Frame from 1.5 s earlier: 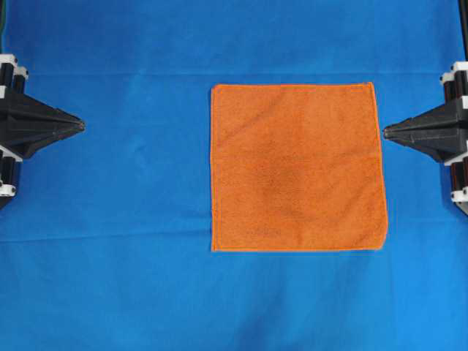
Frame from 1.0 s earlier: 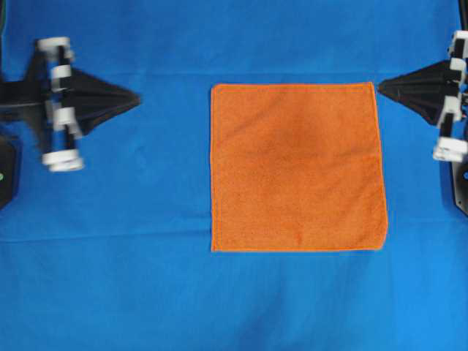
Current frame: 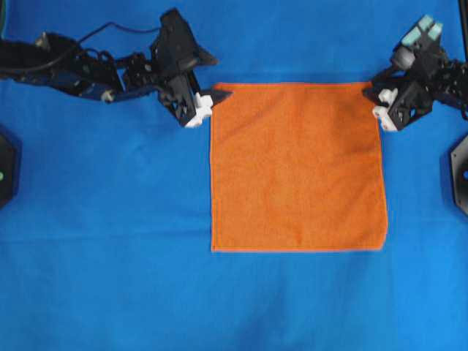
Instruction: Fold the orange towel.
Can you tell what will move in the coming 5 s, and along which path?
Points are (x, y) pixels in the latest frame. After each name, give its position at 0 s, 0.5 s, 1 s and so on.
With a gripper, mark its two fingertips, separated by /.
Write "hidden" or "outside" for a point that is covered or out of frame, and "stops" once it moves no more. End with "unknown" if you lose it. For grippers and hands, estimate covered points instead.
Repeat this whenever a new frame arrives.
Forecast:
orange towel: (298, 167) (297, 165) (297, 164) (297, 169) (299, 186) (300, 203) stops
robot's left gripper: (219, 61)/(234, 96) (226, 81)/(230, 91) (226, 90)/(226, 92) (224, 87)/(225, 89) (225, 147)/(225, 150) (228, 209)/(228, 212) (227, 223)/(226, 226) (228, 206)/(222, 247) (233, 166)/(230, 202) (226, 146)/(227, 180) (226, 152)/(226, 179)
robot's right gripper: (360, 99)/(381, 74) (365, 91)/(373, 82) (364, 87)/(372, 78) (371, 85)/(378, 76) (383, 144)/(388, 133) (391, 201)/(393, 188) (382, 227)/(384, 214) (381, 257)/(386, 217) (374, 196)/(383, 158) (372, 179)/(385, 144) (368, 180)/(379, 151)

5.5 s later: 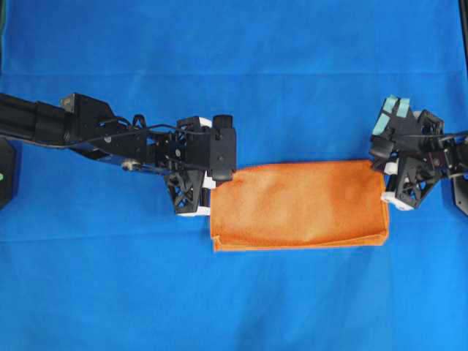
orange towel: (299, 205) (296, 189) (296, 169) (288, 157) (277, 148) (266, 139) (304, 144) (289, 149) (269, 152) (263, 154) (255, 155)
robot's left gripper: (226, 174)/(226, 178) (223, 170)/(223, 174) (220, 157)/(219, 162) (234, 179)/(233, 184) (261, 208)/(260, 213) (274, 209)/(273, 214) (330, 219)/(329, 224) (280, 220)/(279, 224) (251, 219)/(251, 223) (253, 198)/(248, 243) (219, 195)/(212, 243)
robot's right gripper: (372, 172)/(377, 159) (373, 158)/(378, 145) (390, 145)/(395, 130) (366, 101)/(373, 87) (283, 48)/(290, 34) (260, 40)/(267, 25) (304, 49)/(310, 34) (264, 62)/(268, 48) (247, 66)/(251, 51) (243, 81)/(254, 39) (257, 83)/(269, 41)

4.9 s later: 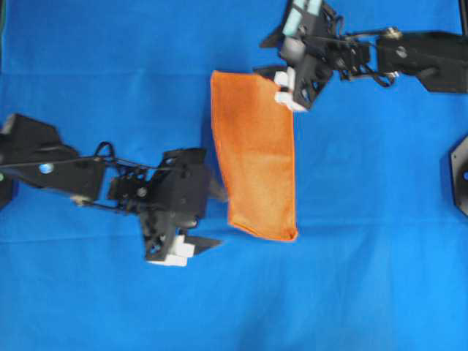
orange towel: (255, 155) (252, 157) (251, 157) (251, 157) (251, 157) (251, 156) (251, 156) (254, 149) (257, 139) (258, 155) (258, 175)
robot's left gripper: (228, 198)/(221, 244) (188, 152)/(184, 201) (154, 119)/(155, 166) (172, 101)/(176, 147) (207, 63)/(221, 99) (208, 55)/(224, 85) (219, 79)/(221, 82) (221, 73)/(222, 76) (221, 59)/(222, 63) (223, 99)/(223, 103) (223, 175)/(223, 180)
robot's right gripper: (251, 80)/(263, 38) (302, 120)/(311, 75) (327, 159)/(328, 113) (318, 120)/(328, 78) (288, 88)/(305, 55) (282, 97)/(298, 67) (281, 96)/(286, 84) (288, 84)/(295, 72) (291, 67)/(298, 55) (300, 100)/(306, 87) (304, 161)/(308, 147)

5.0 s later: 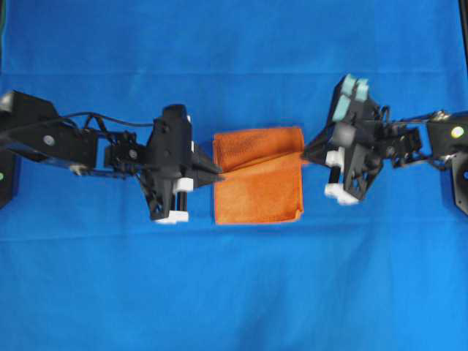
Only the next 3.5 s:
robot's left gripper: (223, 176)/(223, 181) (223, 206)/(222, 210) (224, 191)/(219, 234) (196, 179)/(190, 223) (118, 136)/(112, 184) (65, 112)/(64, 159) stops
robot's right gripper: (305, 163)/(308, 148) (300, 193)/(303, 180) (292, 213)/(300, 174) (307, 195)/(313, 148) (370, 164)/(375, 112) (398, 155)/(404, 108) stops

